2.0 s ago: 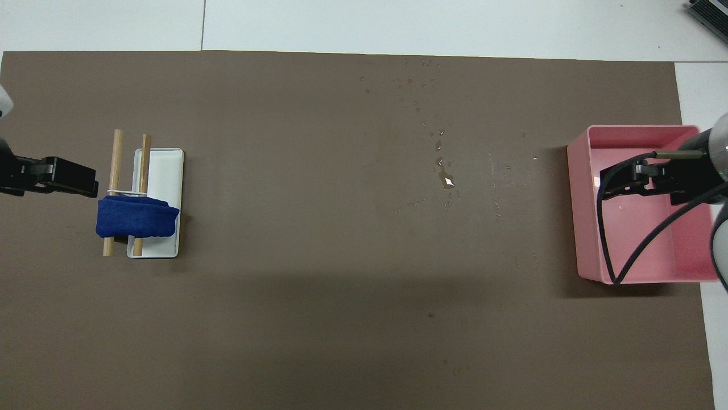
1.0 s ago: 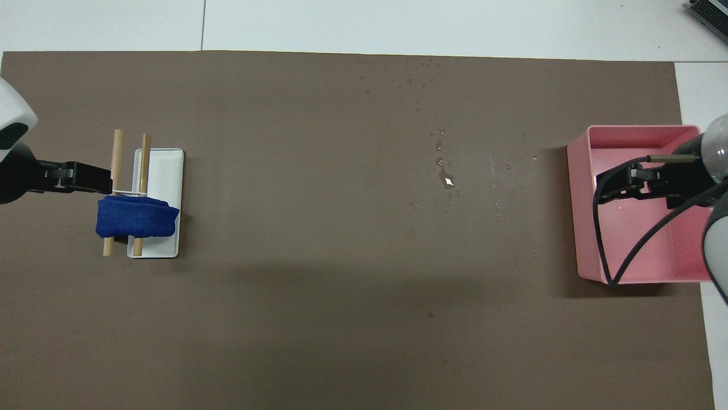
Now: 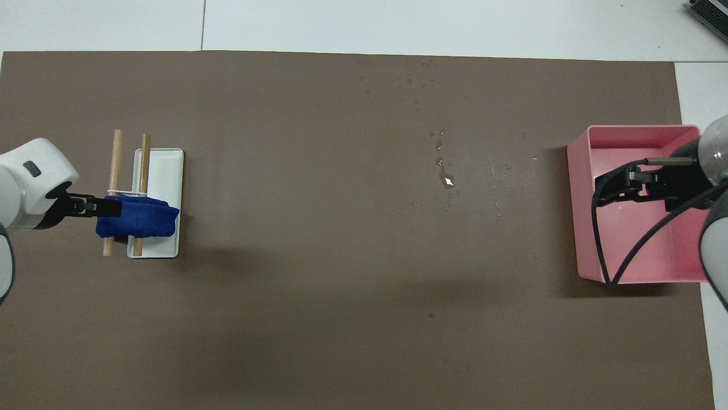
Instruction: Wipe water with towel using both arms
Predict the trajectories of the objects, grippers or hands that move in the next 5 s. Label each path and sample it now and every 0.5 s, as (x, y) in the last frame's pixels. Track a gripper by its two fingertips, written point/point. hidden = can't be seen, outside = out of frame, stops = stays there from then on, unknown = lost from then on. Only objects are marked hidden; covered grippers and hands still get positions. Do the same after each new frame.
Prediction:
blue towel: (136, 218) (136, 218) (136, 217) (136, 216) (133, 214) (125, 210) (177, 204) (248, 193) (330, 194) (390, 172) (411, 175)
robot's left gripper: (120, 208)/(68, 205) (121, 209)/(79, 207) (119, 208)/(96, 208) (115, 208)/(101, 207) (107, 205)/(99, 205) (96, 197)/(88, 197) (151, 192)/(143, 197) (219, 179)/(215, 188) (308, 169)/(309, 180) (371, 157)/(374, 168) (398, 173)/(401, 184)
robot's right gripper: (665, 205)/(600, 200) (664, 205)/(599, 200) (664, 205)/(599, 201) (664, 204)/(599, 200) (665, 204)/(600, 200) (666, 199)/(601, 194) (624, 205)/(572, 175) (527, 201)/(506, 145) (454, 202)/(448, 142) (419, 214)/(417, 153) (405, 208)/(404, 150)

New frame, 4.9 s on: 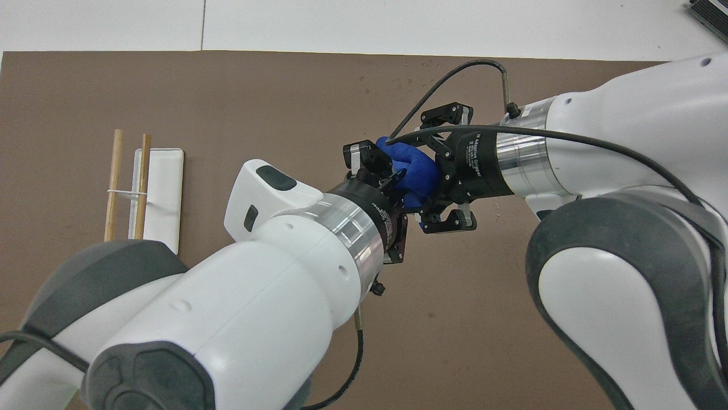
blue towel: (411, 174) (414, 179) (419, 172) (438, 146) (457, 115) (439, 94) (421, 79) (413, 93) (429, 124) (442, 159) (450, 201)
robot's left gripper: (397, 172)/(400, 182) (396, 177)/(399, 187) (396, 177)/(399, 188) (385, 163)/(395, 215) (293, 154)/(284, 219) (226, 187)/(183, 235) (157, 201)/(96, 225) (109, 221)/(42, 211) (85, 212)/(18, 208) (88, 190)/(23, 187) (99, 183)/(36, 179)
robot's right gripper: (406, 208)/(405, 148) (401, 189)/(401, 170) (402, 186)/(402, 169) (434, 152)/(434, 136) (462, 117)/(459, 103) (444, 80)/(441, 69) (422, 80)/(418, 71) (418, 115)/(413, 107) (428, 138)/(423, 130) (441, 172)/(435, 164) (450, 218)/(443, 211)

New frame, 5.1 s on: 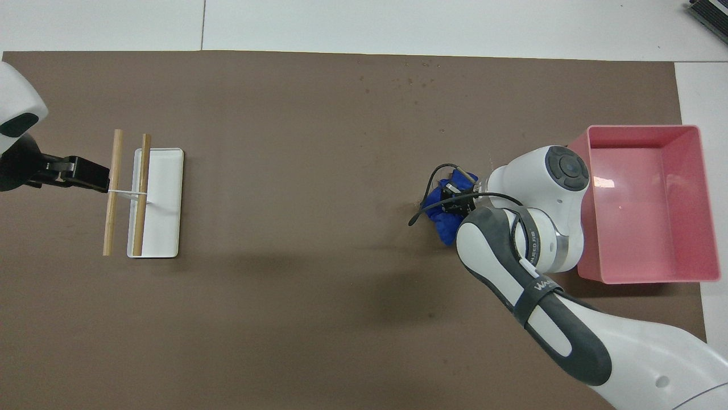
blue towel: (450, 206) (459, 247) (553, 230) (634, 228) (652, 241) (633, 253) (625, 253) (621, 248) stops
robot's left gripper: (102, 184)/(39, 179) (101, 184)/(38, 180) (77, 182)/(13, 180) (73, 179)/(9, 178) stops
robot's right gripper: (451, 225)/(444, 218) (459, 256)/(451, 248) (542, 234)/(532, 226) (651, 225)/(639, 219) (650, 247)/(639, 244) (642, 265)/(622, 259) (677, 246)/(630, 234) (690, 217)/(636, 207) (661, 205)/(602, 193) (677, 196)/(612, 182) (674, 202)/(609, 190)

